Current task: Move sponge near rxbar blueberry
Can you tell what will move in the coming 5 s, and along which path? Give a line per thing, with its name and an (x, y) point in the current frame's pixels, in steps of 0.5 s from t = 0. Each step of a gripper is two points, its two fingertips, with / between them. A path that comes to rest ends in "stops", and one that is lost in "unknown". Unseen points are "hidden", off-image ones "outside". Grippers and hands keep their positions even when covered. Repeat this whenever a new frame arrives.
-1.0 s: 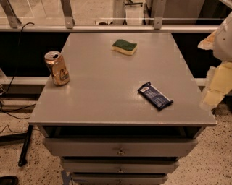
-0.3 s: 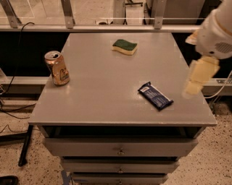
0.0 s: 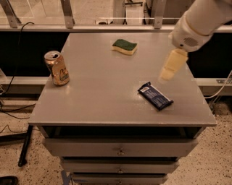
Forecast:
green and yellow sponge: (124, 47) (124, 47) (124, 47) (124, 47) (124, 47) (125, 48) (128, 49) (137, 50) (150, 55) (163, 65) (166, 74)
robot gripper with yellow fingers: (162, 81)/(169, 36) (136, 66)/(149, 34) (118, 56)/(134, 33) (115, 54)/(131, 33) (113, 53)/(129, 35) (120, 52)/(127, 41) (124, 52)/(130, 41) (133, 53)/(140, 42) (148, 58)/(153, 47) (161, 69)/(165, 57) (165, 78)/(169, 66)

